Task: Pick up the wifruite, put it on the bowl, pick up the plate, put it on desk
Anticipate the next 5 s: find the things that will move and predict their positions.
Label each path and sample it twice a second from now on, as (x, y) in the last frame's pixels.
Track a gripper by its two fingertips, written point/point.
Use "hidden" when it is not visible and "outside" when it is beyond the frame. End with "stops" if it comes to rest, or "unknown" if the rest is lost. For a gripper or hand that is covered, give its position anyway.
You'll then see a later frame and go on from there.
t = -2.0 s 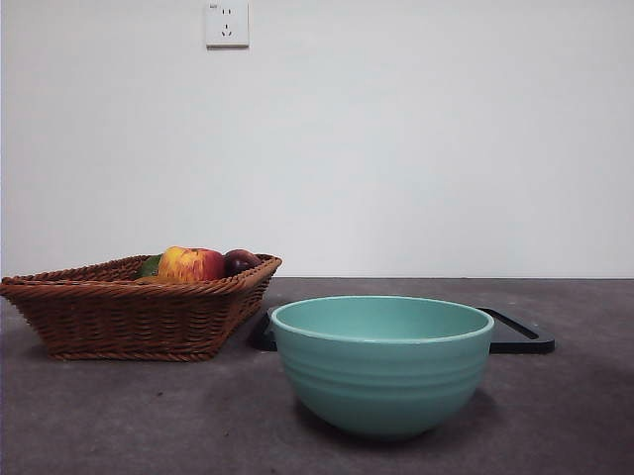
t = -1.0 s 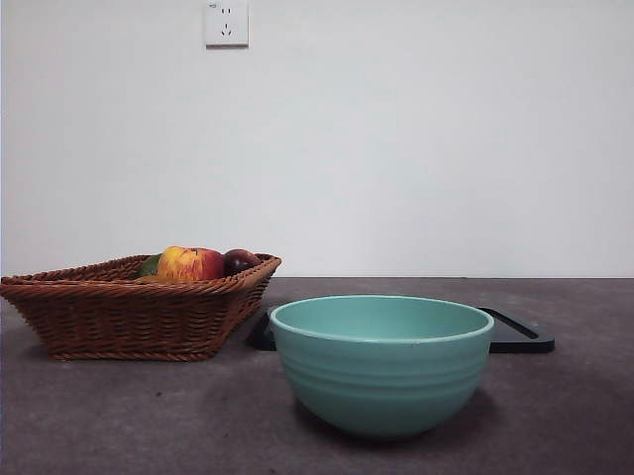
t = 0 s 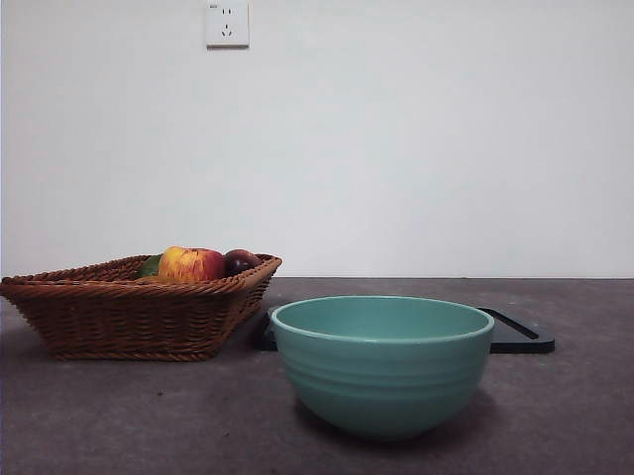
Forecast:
brown kiwifruit: (156, 300) (156, 300) (156, 300) (156, 300) (156, 300) (156, 300) (156, 300) (156, 300) (178, 238) (253, 199) (354, 314)
left gripper: outside outside outside outside outside (30, 80)/(77, 4) (106, 198)/(188, 182) (123, 296)/(198, 294) (150, 239)/(210, 237) (223, 196)/(294, 198) (324, 311)/(400, 323)

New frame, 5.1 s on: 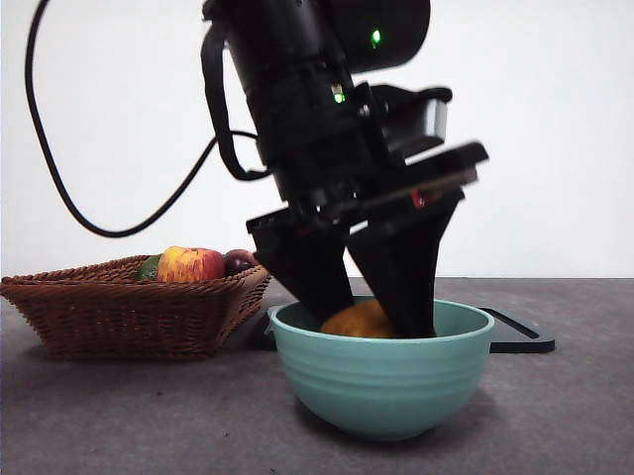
brown kiwifruit: (374, 337) (384, 364) (388, 365) (388, 365) (388, 365) (388, 365) (388, 365) (388, 365) (388, 365) (383, 357) hidden
teal bowl: (382, 365) (382, 365) (382, 365) (382, 365) (382, 365) (382, 365) (382, 365) (382, 365) (382, 365) (379, 359) (374, 307)
left gripper: (345, 334)/(422, 348) (351, 355)/(431, 367) (326, 174)/(405, 160) (193, 47)/(262, 0) (122, 77)/(178, 0) (128, 61)/(178, 0) stops
right gripper: outside outside outside outside outside (580, 17)/(632, 84) (494, 136)/(559, 196) (435, 253)/(494, 282) (422, 321)/(464, 332) (427, 330)/(440, 333) (428, 274)/(439, 277)

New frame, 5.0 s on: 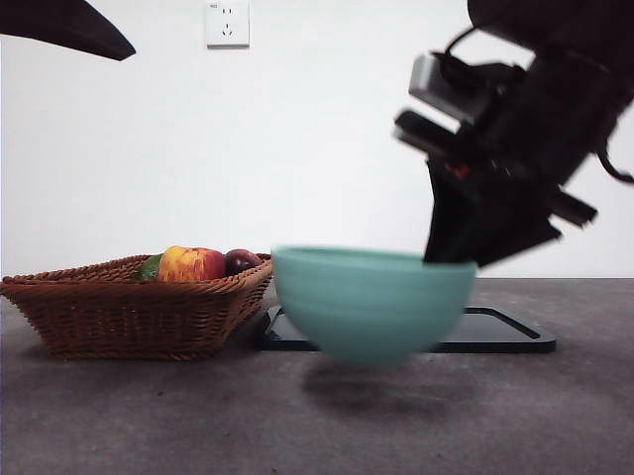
teal bowl: (373, 305) (391, 212) (400, 236) (390, 288) (387, 300) stops
right gripper: (428, 271)/(439, 275) (440, 198)/(450, 202) (442, 222)/(450, 225) (429, 272)/(437, 275) (425, 284)/(434, 287) (415, 281)/(441, 287) (425, 209)/(453, 215) (468, 84)/(497, 98) (543, 14)/(572, 42) (590, 46)/(615, 83) (602, 68)/(624, 108)

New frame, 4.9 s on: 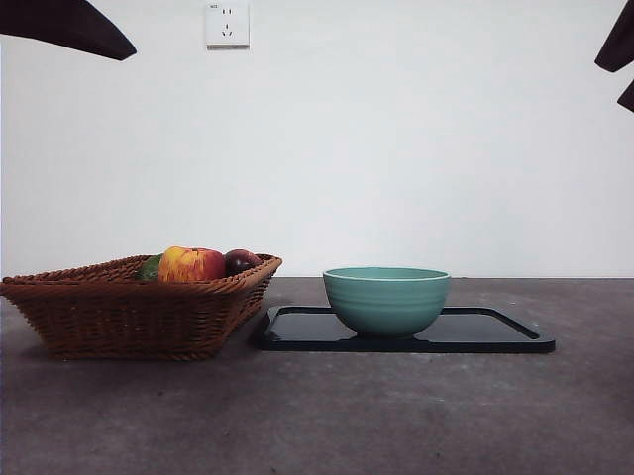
left gripper: (130, 57)/(178, 0) (130, 57)/(179, 0) (167, 39)/(215, 0) (287, 58)/(331, 0) (366, 172)/(408, 148) (371, 263)/(409, 255) (382, 289)/(415, 285) (383, 296)/(411, 292) (383, 292)/(408, 288) (357, 147)/(393, 139) outside

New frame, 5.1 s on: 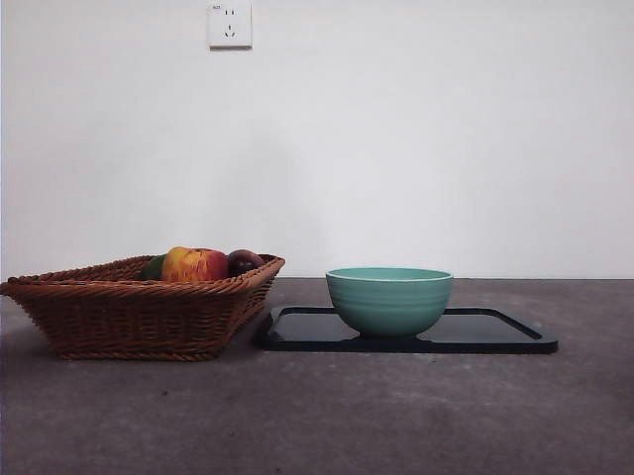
brown kiwifruit: hidden (144, 152) (144, 250) (144, 293) stops
left gripper: outside (118, 139)/(172, 141) (118, 240)/(172, 240) (115, 278)/(179, 278) (122, 110)/(182, 73) (79, 50)/(141, 0) (70, 54)/(131, 0) stops
right gripper: outside outside outside outside (589, 0)/(627, 4) (584, 0)/(624, 10) (580, 0)/(622, 18) (571, 1)/(618, 58) (479, 38)/(533, 71) (446, 140)/(494, 157) (419, 231)/(466, 241)

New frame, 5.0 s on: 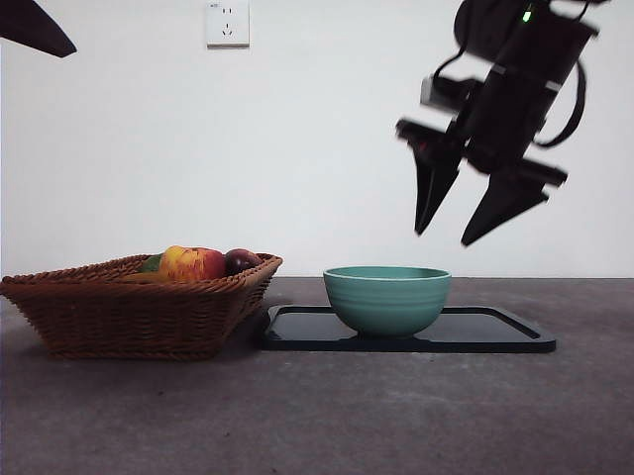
teal bowl: (386, 302) (386, 302) (384, 296) (390, 228) (405, 126) (401, 173) (392, 280) (386, 330) (379, 361) (376, 367) (375, 367)
right gripper: (418, 235)/(465, 244) (418, 278)/(448, 286) (423, 278)/(438, 283) (435, 210)/(443, 214) (457, 111)/(467, 115) (454, 147)/(467, 152) (444, 245)/(457, 251) (439, 296)/(453, 301) (434, 327)/(448, 330) (408, 316)/(459, 320) (407, 162)/(463, 185)

